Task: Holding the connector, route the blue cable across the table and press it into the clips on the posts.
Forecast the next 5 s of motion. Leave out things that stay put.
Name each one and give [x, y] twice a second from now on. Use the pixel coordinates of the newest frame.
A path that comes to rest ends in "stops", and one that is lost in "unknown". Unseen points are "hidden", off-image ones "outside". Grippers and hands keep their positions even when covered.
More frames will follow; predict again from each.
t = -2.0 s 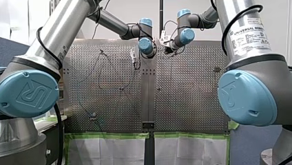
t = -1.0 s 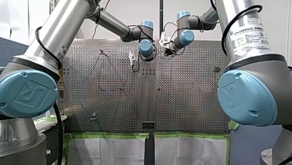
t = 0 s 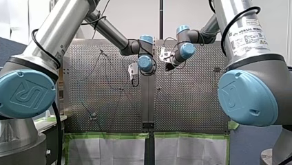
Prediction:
blue cable with connector: [112, 81] [113, 81] [113, 82] [114, 83] [115, 83] [117, 83] [118, 83] [119, 82] [120, 81] [121, 81] [123, 80]
robot's left gripper: [150, 69] [150, 76] [153, 81] [152, 85] [153, 89] [153, 91] [151, 87] [151, 88] [152, 83] [154, 85] [164, 83]
robot's right gripper: [167, 67] [167, 73] [167, 79] [169, 83] [171, 89] [174, 90] [177, 87] [180, 86] [182, 86] [183, 86] [185, 87]

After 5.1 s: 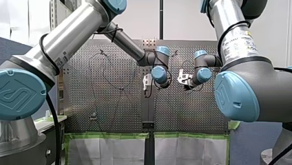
blue cable with connector: [123, 80] [124, 81] [125, 82] [126, 82] [126, 82] [127, 82] [127, 82] [127, 80] [128, 78] stops
robot's left gripper: [166, 83] [169, 90] [170, 87] [171, 91] [171, 90] [171, 89] [172, 87] [171, 79] [170, 67] [170, 63] [169, 58]
robot's right gripper: [186, 87] [188, 87] [188, 87] [188, 87] [188, 87] [187, 87] [187, 86] [186, 75] [185, 64] [185, 57] [185, 52]

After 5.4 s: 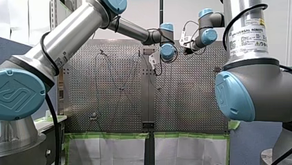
robot's left gripper: [169, 56] [166, 55] [166, 60] [167, 60] [167, 61] [169, 56] [168, 52] [162, 45] [160, 37] [156, 29] [157, 48]

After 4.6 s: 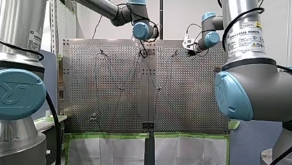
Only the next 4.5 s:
robot's left gripper: [156, 31] [157, 52] [154, 62] [149, 68] [143, 74] [136, 82] [131, 91] stops

